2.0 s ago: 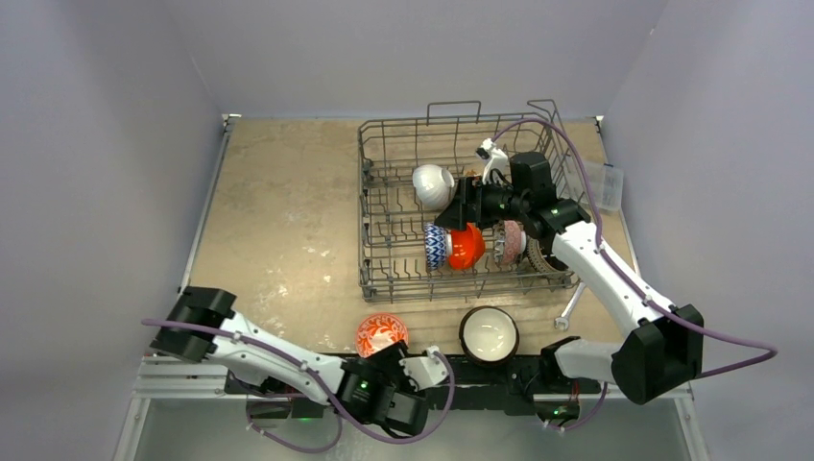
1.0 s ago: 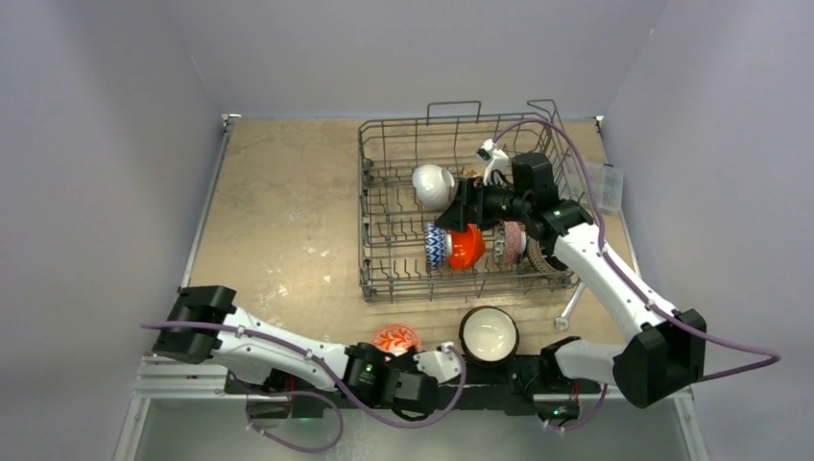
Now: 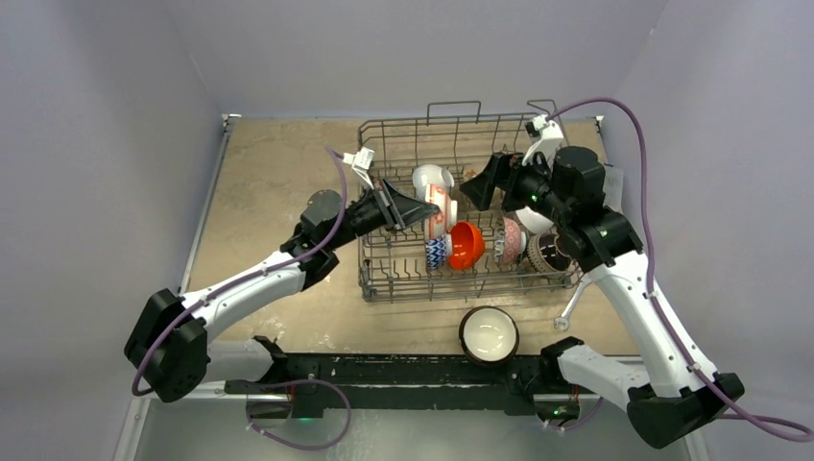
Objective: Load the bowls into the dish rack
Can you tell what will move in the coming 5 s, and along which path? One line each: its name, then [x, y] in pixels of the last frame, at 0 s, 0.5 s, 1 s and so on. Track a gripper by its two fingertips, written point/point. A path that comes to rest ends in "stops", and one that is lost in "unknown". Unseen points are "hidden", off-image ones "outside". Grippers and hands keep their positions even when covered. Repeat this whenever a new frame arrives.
white bowl with orange pattern: [440, 211] [425, 220] [414, 230] [408, 235] [409, 234] [409, 234] [409, 234] [407, 235] stops
robot's left gripper: [438, 208]/[439, 208] [411, 215]/[412, 214] [409, 227]/[410, 226] [405, 225]/[405, 224] [406, 227]/[407, 226] [410, 227]/[410, 226] [407, 226]/[408, 225] [405, 227]/[405, 227] [405, 228]/[405, 228] [400, 233]/[408, 227] [395, 231]/[402, 229]
robot's right gripper: [463, 184]/[495, 179] [453, 196]/[484, 191] stops

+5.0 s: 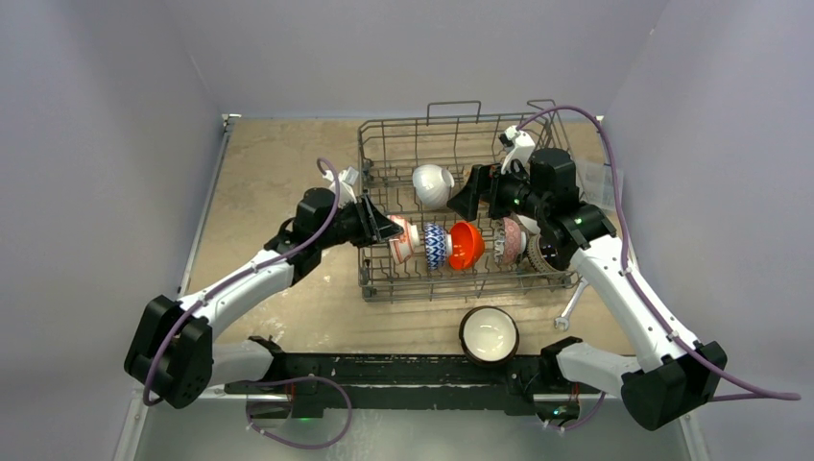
robot's left gripper: [395, 231]/[402, 229] [398, 234]/[404, 233] [390, 228]/[405, 226] [363, 222]/[383, 220] [345, 204]/[367, 206] [390, 203]/[406, 216] [468, 281]/[471, 304] [480, 356]/[474, 370] [485, 358]/[478, 369] stops
robot's right gripper: [450, 201]/[480, 195] [450, 202]/[480, 195] [454, 220]/[485, 217] [449, 238]/[479, 232] [442, 239]/[469, 233] [440, 223]/[466, 219] [456, 207]/[478, 206] stops

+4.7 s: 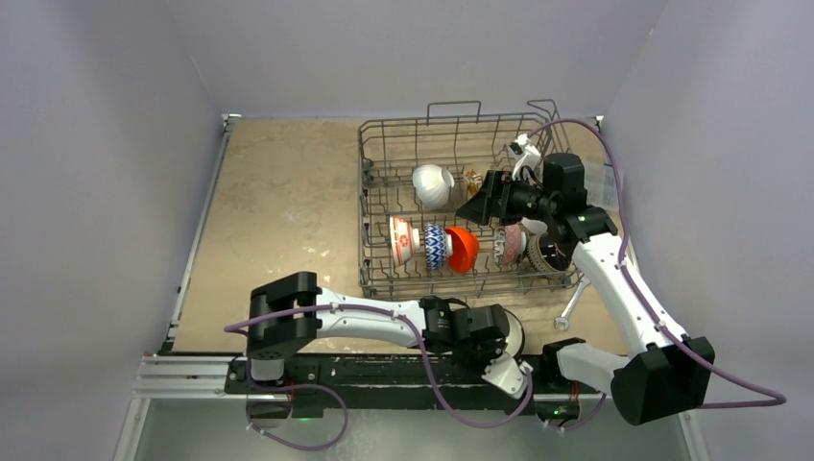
robot's left gripper: [485, 363]/[483, 366] [477, 363]/[476, 366] [487, 354]/[480, 370] [485, 359]/[481, 367] [482, 365]/[482, 367] [484, 340]/[481, 348] [462, 332]/[455, 341] [463, 334]/[456, 341] [469, 346]/[462, 352] [473, 355]/[467, 360] [471, 356]/[468, 359]

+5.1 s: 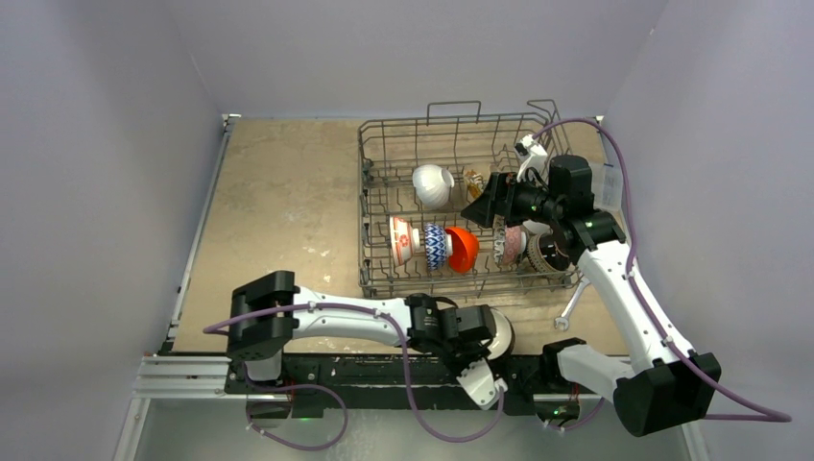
teal bowl with white interior: [486, 334] [465, 335] [452, 336] [452, 336] [452, 335] [458, 334] [463, 336] [461, 333] [460, 320] [442, 259] [417, 191]
dark bowl with tan interior: [485, 335] [464, 336] [452, 337] [452, 337] [452, 337] [457, 336] stops
robot's left gripper: [468, 354]/[465, 357] [437, 356]/[432, 361] [460, 342]/[448, 369] [467, 317]/[465, 342] [460, 313]/[458, 332] [467, 296]/[467, 318] [469, 309]/[469, 312] [470, 306]/[470, 309] [461, 290]/[462, 293] [452, 237]/[453, 240] [401, 167]/[403, 169]
robot's right gripper: [463, 211]/[488, 207] [463, 211]/[488, 207] [463, 212]/[488, 207] [463, 213]/[488, 208] [463, 213]/[488, 208] [463, 213]/[488, 208] [463, 214]/[488, 209] [464, 215]/[488, 210] [465, 216]/[491, 210] [470, 207]/[497, 196] [462, 196]/[484, 185]

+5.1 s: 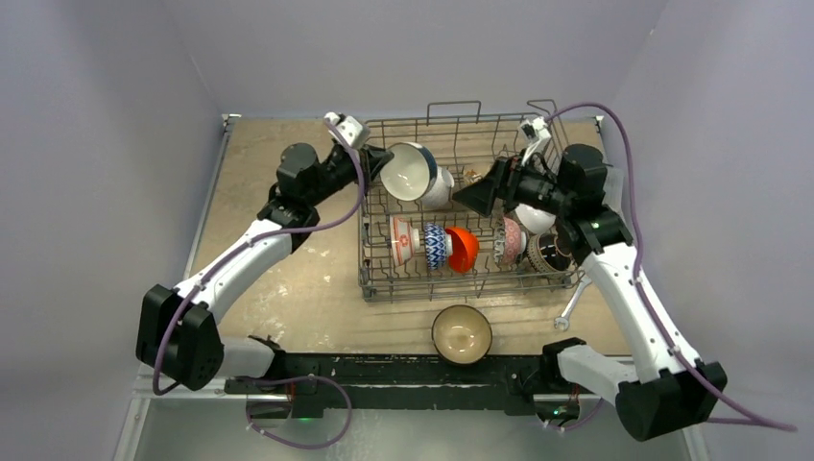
teal bowl with white interior: [408, 171] [398, 153] [388, 152] [388, 155] [387, 158] [387, 162] [390, 163] [389, 164] [385, 166] [380, 171] [379, 172]
robot's left gripper: [392, 152]/[394, 154] [382, 134]/[383, 136] [375, 133]/[377, 134] [373, 134]/[374, 135] [361, 129]/[375, 140] [322, 119]/[353, 131] [308, 121]/[343, 133] stops
robot's right gripper: [453, 195]/[474, 185] [412, 176]/[433, 170] [387, 154]/[407, 149] [384, 156]/[400, 153] [387, 163]/[407, 164] [375, 164]/[401, 161] [380, 168]/[406, 165] [378, 168]/[404, 165] [375, 170]/[401, 166] [366, 180]/[399, 173] [365, 180]/[398, 174]

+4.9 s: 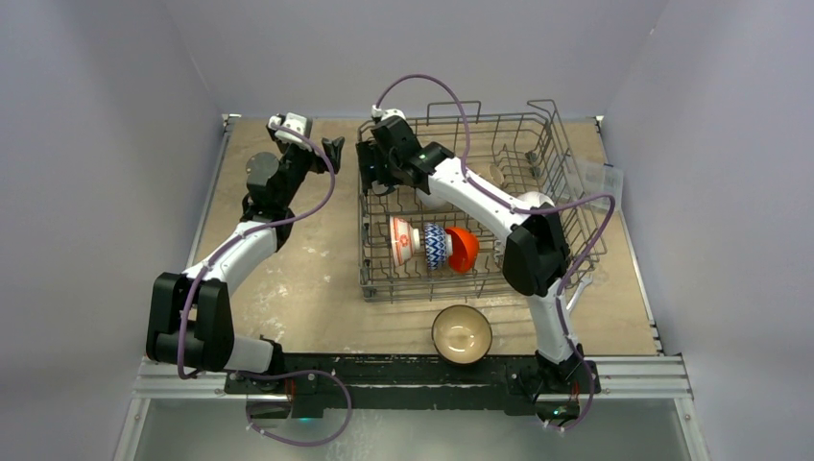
robot's left gripper: [307, 126]/[342, 138] [307, 125]/[341, 137] [307, 125]/[341, 137] [307, 126]/[341, 138] [307, 127]/[341, 139] [306, 147]/[340, 146] [335, 192]/[357, 181] [355, 200]/[378, 209] [445, 296]/[451, 333] [450, 333]/[440, 367] [455, 346]/[448, 363]
robot's right gripper: [365, 181]/[398, 174] [365, 181]/[397, 175] [364, 189]/[397, 182] [365, 189]/[399, 182] [364, 188]/[398, 182] [381, 174]/[411, 171] [403, 187]/[433, 183] [433, 197]/[460, 195] [453, 197]/[473, 200] [458, 202]/[482, 205] [462, 217]/[491, 216]

